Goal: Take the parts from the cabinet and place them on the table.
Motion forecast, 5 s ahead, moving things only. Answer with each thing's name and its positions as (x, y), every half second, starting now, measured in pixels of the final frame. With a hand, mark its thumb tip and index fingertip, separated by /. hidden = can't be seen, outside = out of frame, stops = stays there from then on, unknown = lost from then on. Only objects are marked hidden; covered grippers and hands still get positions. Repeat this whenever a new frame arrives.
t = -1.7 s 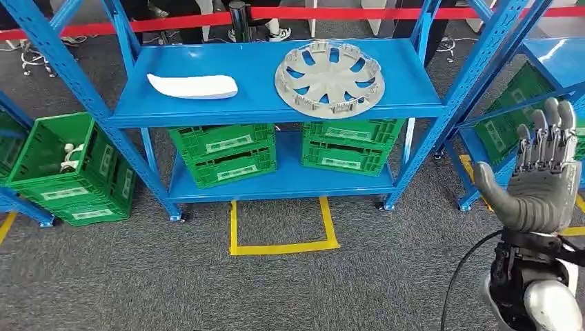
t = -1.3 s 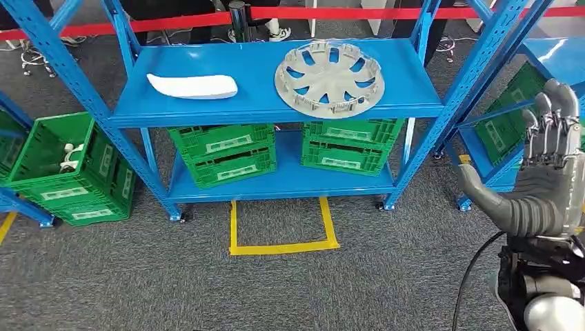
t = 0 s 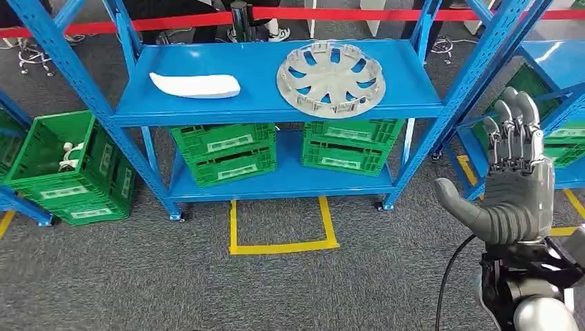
silver hubcap: (331, 80) (327, 80) (317, 86) (299, 90) (299, 94) (303, 101) (309, 107) (311, 117) (319, 129) (320, 140) (320, 154)
right robot hand: (440, 181)/(486, 118) (439, 183)/(484, 119) (435, 185)/(481, 120) (433, 186)/(480, 123) (428, 185)/(472, 121) (432, 187)/(480, 124) (428, 187)/(473, 123) (431, 187)/(476, 123) (428, 188)/(472, 125) (423, 187)/(466, 125) (420, 190)/(462, 127)

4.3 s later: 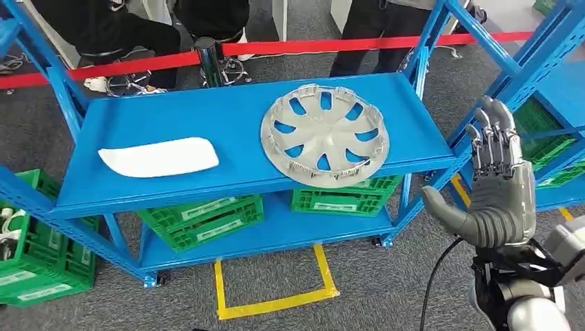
silver hubcap: (324, 136) (317, 148) (325, 163) (320, 169) (317, 169) (319, 168) (318, 168) (318, 168) (321, 168) stops
right robot hand: (425, 188)/(469, 126) (421, 188)/(463, 124) (418, 194)/(461, 130) (409, 183)/(461, 122) (391, 163)/(433, 100) (379, 161)/(397, 101) (351, 160)/(351, 104) (319, 154)/(307, 99) (301, 167)/(286, 113) (295, 208)/(278, 159) (328, 219)/(315, 171)

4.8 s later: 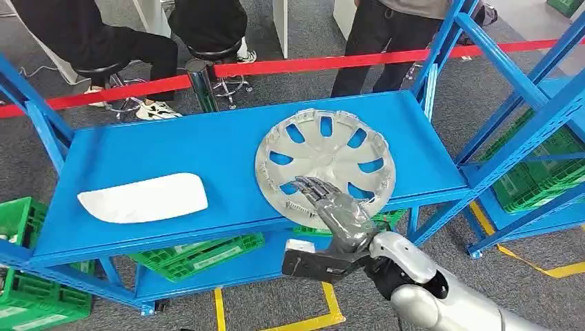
right robot hand: (311, 229)/(292, 183) (354, 206)/(351, 153) (397, 183)/(410, 123) (415, 172)/(433, 106) (427, 165)/(445, 93) (415, 160)/(424, 93) (385, 167)/(384, 111) (378, 171)/(378, 115) (371, 178)/(366, 121) (365, 183)/(357, 125) (365, 181)/(361, 125)

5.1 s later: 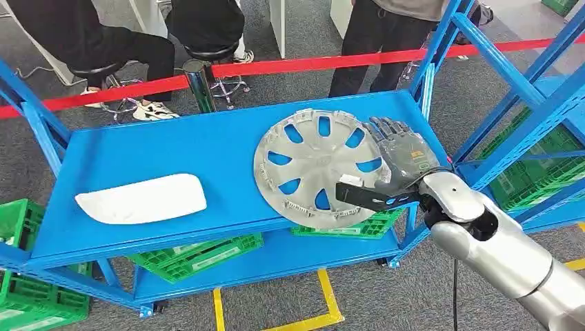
silver hubcap: (324, 168) (324, 168) (323, 168) (323, 168) (324, 168) (325, 169) (326, 171) (333, 173) (339, 174) (339, 169) (338, 157)
right robot hand: (367, 180)/(363, 124) (360, 191)/(361, 144) (339, 209)/(329, 161) (333, 218)/(319, 180) (330, 225)/(316, 197) (332, 225)/(322, 203) (334, 220)/(329, 205) (336, 217)/(332, 208) (337, 217)/(333, 210) (336, 212)/(332, 206) (334, 201)/(330, 193)

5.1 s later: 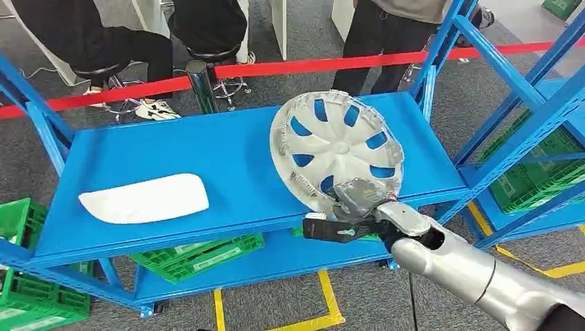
silver hubcap: (337, 155) (448, 108) (511, 79) (474, 77) (406, 80) (366, 90) (441, 88) (449, 103) (457, 118) (459, 126) (457, 128)
right robot hand: (334, 198)/(329, 191) (412, 160)/(416, 151) (464, 135)/(473, 125) (445, 134)/(451, 124) (391, 144)/(394, 133) (365, 155)/(361, 142) (419, 187)/(414, 187) (426, 193)/(430, 191) (434, 199)/(445, 196) (434, 201)/(449, 198) (429, 201)/(444, 198)

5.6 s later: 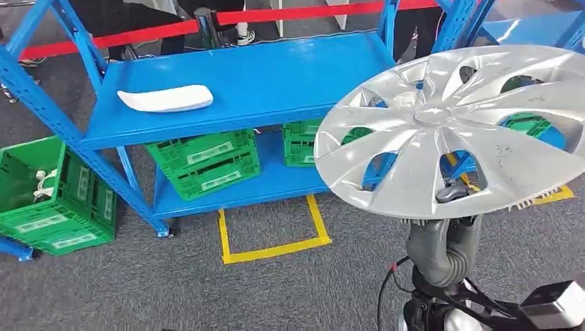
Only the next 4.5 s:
silver hubcap: (454, 131) (471, 132) (475, 126) (479, 127) (483, 133) (486, 139) (483, 133) (469, 109) (462, 105) (452, 102)
right robot hand: (423, 201)/(438, 198) (443, 202)/(461, 198) (445, 195)/(464, 192) (451, 199)/(470, 196) (455, 205)/(473, 202) (455, 209)/(470, 207) (441, 211)/(449, 209) (415, 223)/(414, 217) (416, 238)/(415, 227) (404, 237)/(402, 226)

